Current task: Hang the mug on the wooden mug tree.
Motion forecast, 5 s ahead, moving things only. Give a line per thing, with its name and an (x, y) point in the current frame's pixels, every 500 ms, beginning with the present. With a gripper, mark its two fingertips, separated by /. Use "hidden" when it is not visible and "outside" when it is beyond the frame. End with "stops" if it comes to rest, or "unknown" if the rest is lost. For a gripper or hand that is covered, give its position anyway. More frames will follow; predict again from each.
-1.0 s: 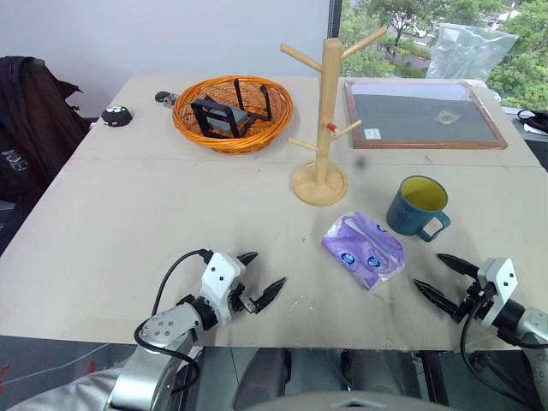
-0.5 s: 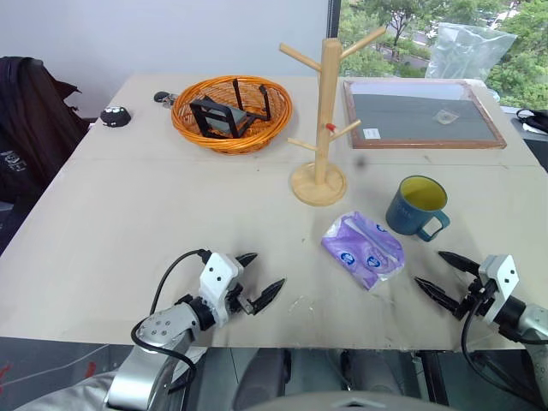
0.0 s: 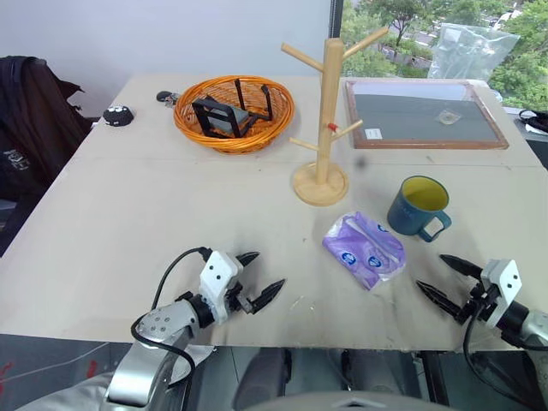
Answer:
purple tissue pack: (363, 250) (363, 250) (361, 254) (379, 252) (512, 255) (533, 271) stops
teal mug with yellow interior: (418, 207) (418, 207) (418, 207) (418, 207) (418, 207) (418, 207) (418, 207) (418, 207) (428, 216) (401, 196) (379, 170)
left gripper: (259, 253)/(285, 279) (271, 250)/(283, 293) (264, 246)/(274, 294) (271, 234)/(280, 283) (331, 221)/(332, 277) (337, 213)/(344, 262) (327, 205)/(342, 247) (325, 205)/(342, 245) (321, 207)/(337, 248) (306, 211)/(325, 247) (271, 174)/(300, 203)
right gripper: (416, 280)/(439, 254) (372, 260)/(396, 221) (367, 265)/(379, 250) (390, 247)/(401, 241) (539, 250)/(541, 245) (531, 263)/(538, 265) (424, 238)/(461, 229) (425, 228)/(466, 225) (440, 228)/(449, 224) (421, 198)/(426, 191) (401, 160)/(403, 152)

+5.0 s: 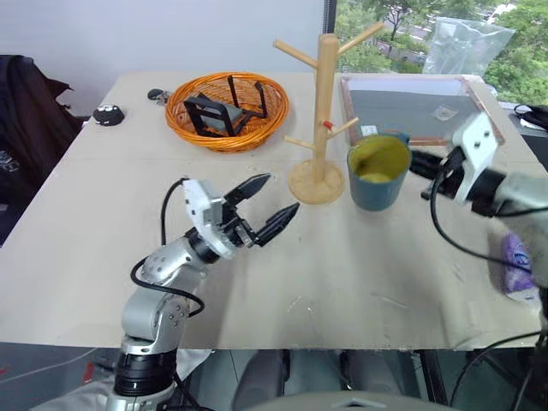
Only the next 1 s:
teal mug with yellow interior: (379, 170) (325, 162) (319, 153)
left gripper: (271, 174)/(300, 203) (239, 179)/(270, 206) (241, 182)/(271, 210)
right gripper: (401, 160)/(403, 152) (350, 144)/(352, 136) (343, 138)/(347, 131)

